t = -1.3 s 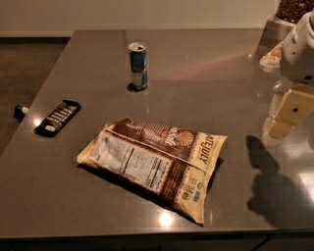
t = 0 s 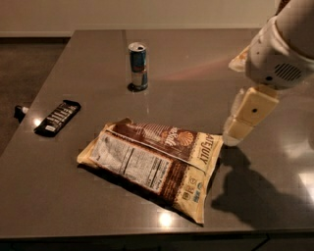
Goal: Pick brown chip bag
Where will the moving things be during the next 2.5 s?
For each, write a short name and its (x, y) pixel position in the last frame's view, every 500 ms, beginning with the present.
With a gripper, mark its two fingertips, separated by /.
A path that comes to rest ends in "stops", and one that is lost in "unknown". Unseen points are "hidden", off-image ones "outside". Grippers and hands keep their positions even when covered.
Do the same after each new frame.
brown chip bag: (155, 163) (155, 163) (155, 163) (155, 163) (156, 159) (171, 132)
robot gripper: (229, 142)/(231, 68) (209, 160)/(211, 90) (190, 178)/(191, 112) (174, 186)/(176, 135) (174, 167)/(175, 155) (189, 132)/(190, 121)

